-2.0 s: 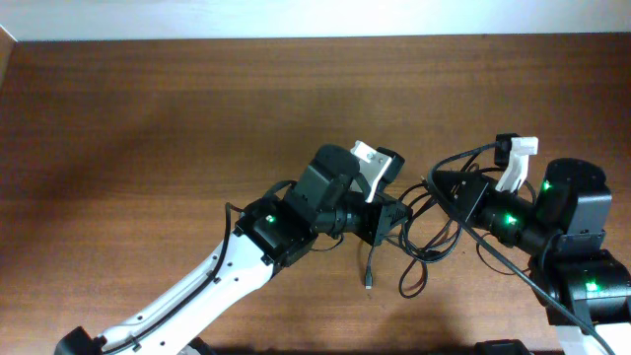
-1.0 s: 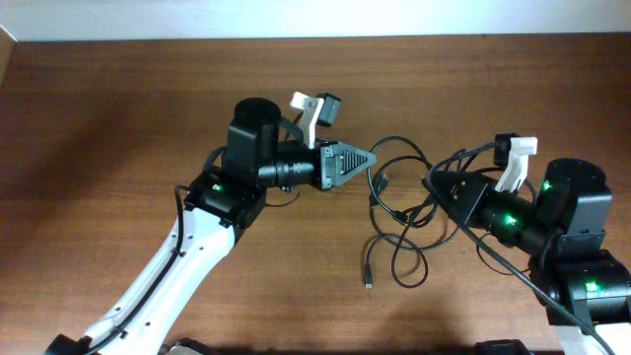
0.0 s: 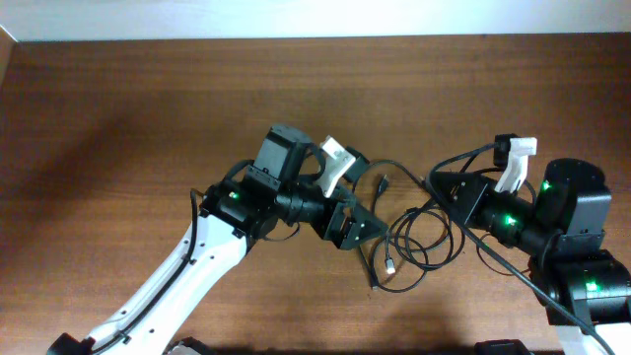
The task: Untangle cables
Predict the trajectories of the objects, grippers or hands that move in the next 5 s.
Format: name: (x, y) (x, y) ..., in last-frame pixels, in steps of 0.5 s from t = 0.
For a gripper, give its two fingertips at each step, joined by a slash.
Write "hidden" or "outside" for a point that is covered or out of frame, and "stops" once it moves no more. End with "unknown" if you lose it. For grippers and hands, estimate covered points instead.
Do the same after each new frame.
black cable with gold plug: (420, 223) (420, 221) (410, 205) stops
short black cable: (422, 239) (419, 234) (405, 225) (403, 219) stops
robot's left gripper: (358, 202)/(386, 229) (323, 201)/(362, 222) (300, 190)/(346, 208) (294, 194)/(341, 211) (283, 194)/(331, 209) stops
robot's right gripper: (432, 177)/(432, 177) (437, 167)/(437, 167) (416, 154)/(435, 164) (413, 166)/(441, 183) (418, 171)/(449, 193) (410, 155)/(434, 175) (415, 150)/(429, 164) (432, 156)/(432, 156) (427, 160)/(439, 182) (425, 143)/(432, 167) (440, 143)/(446, 163)

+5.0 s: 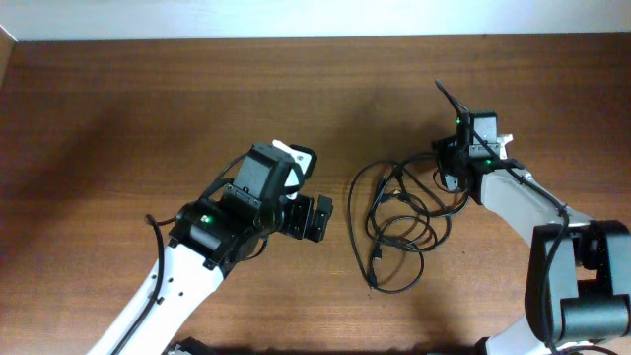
black cable with gold plug: (414, 202) (414, 202) (414, 202) (414, 202) (414, 202) (414, 202) (414, 202) (414, 200) (420, 174) (427, 143) (431, 122)
short black cable: (403, 217) (403, 217) (403, 217) (403, 217) (403, 217) (403, 217) (403, 217) (403, 216) (405, 202) (407, 187) (410, 182)
robot's right gripper: (440, 143)/(446, 163) (444, 156)/(445, 161) (440, 139)/(440, 140) (411, 139)/(424, 158) (395, 157)/(407, 172) (387, 165)/(396, 175) (392, 170)/(394, 171) (385, 172)/(386, 172) (398, 125)/(399, 125) (427, 104)/(427, 104) (445, 71)/(445, 71)

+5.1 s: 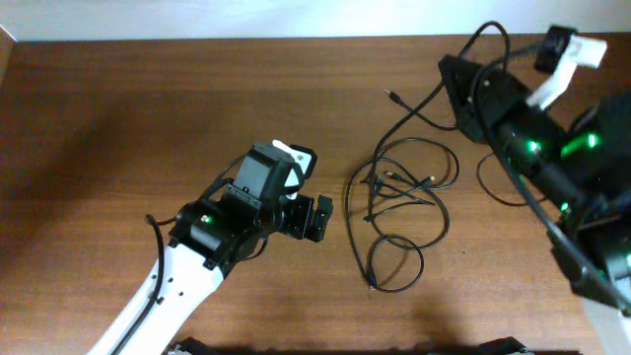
black cable with gold plug: (432, 118) (436, 127) (440, 137) (443, 144) (442, 147) (442, 148) (442, 148) (442, 148) (442, 148) (442, 147) (445, 143)
robot's left gripper: (283, 194)/(331, 209) (283, 194)/(331, 209) (283, 194)/(331, 209) (283, 194)/(331, 209) (283, 194)/(331, 209) (283, 194)/(331, 209) (283, 194)/(331, 209) (283, 194)/(331, 209) (296, 183)/(342, 201) (350, 195)/(364, 239) (396, 199)/(399, 247)
robot's right gripper: (443, 62)/(444, 63) (465, 59)/(465, 59) (451, 81)/(452, 81) (450, 82)/(450, 82) (451, 85)/(451, 85) (451, 88)/(451, 88) (451, 88)/(451, 89) (451, 90)/(451, 90) (451, 90)/(451, 90) (451, 90)/(451, 90) (446, 91)/(446, 91)

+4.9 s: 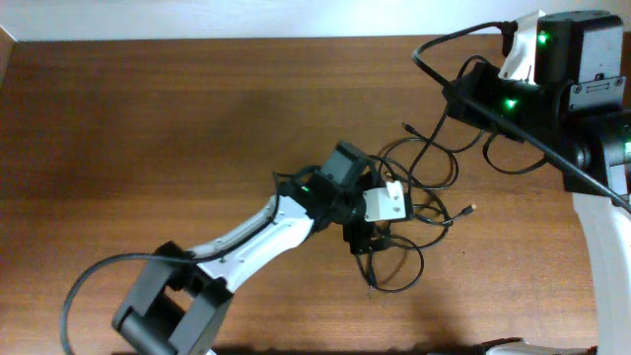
black cable with gold plug: (445, 144) (446, 142) (454, 140) (504, 131) (563, 143) (595, 159) (625, 192) (606, 170) (607, 154) stops
short black cable: (413, 185) (412, 186) (405, 190) (397, 194) stops
robot's left gripper: (391, 198)/(395, 246) (405, 214)/(405, 240) (391, 238)/(391, 238) (379, 235)/(379, 235) (378, 233)/(378, 236) (372, 227)/(376, 249) (372, 230)/(375, 248) (372, 231)/(375, 247) (372, 228)/(376, 249) (379, 209)/(387, 241) (330, 165)/(368, 205)
robot's right gripper: (447, 91)/(447, 91) (444, 91)/(444, 91) (460, 85)/(460, 85) (564, 59)/(564, 60) (628, 62)/(628, 62) outside outside outside outside outside (527, 79)/(563, 102)

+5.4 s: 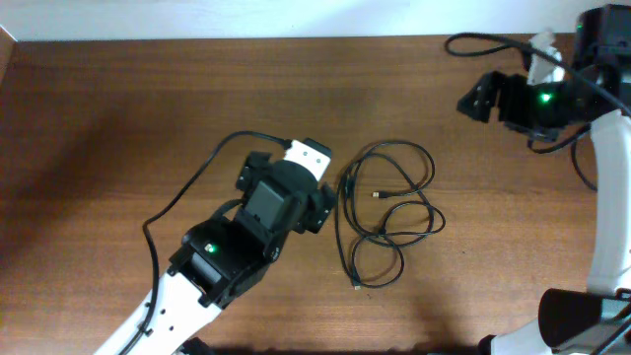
short black cable: (396, 192) (396, 192) (396, 192) (396, 192) (399, 195) (406, 192) (398, 134) (408, 104) (450, 141) (454, 153) (454, 164)
robot's left gripper: (271, 157)/(323, 184) (233, 158)/(290, 169) stops
robot's right gripper: (458, 107)/(502, 121) (394, 191)/(436, 178) (377, 240)/(413, 222) (381, 239)/(405, 226) (390, 241)/(398, 236) (385, 230)/(385, 230) (386, 112)/(386, 111) (444, 46)/(444, 46) (464, 98)/(465, 98) (479, 123)/(479, 123) (480, 138)/(480, 138)

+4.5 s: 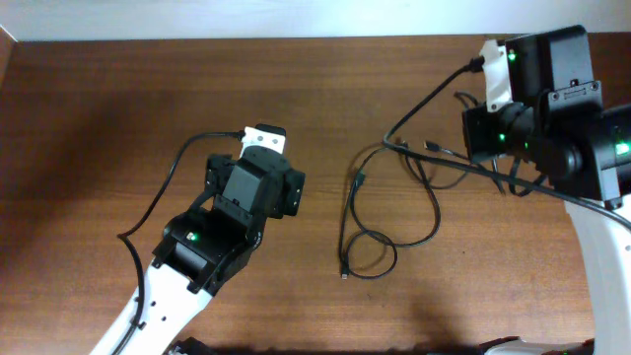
short black cable: (454, 153) (454, 164) (497, 136) (536, 114) (523, 97) (550, 101) (529, 105) stops
robot's right gripper: (479, 123)/(479, 123) (480, 138)/(480, 138) (512, 85)/(512, 85) (574, 50)/(574, 50) (547, 37)/(548, 37) (574, 47)/(602, 53) (555, 58)/(601, 66) (484, 99)/(527, 107) (411, 119)/(454, 123) (363, 116)/(407, 130) (358, 139)/(396, 164)

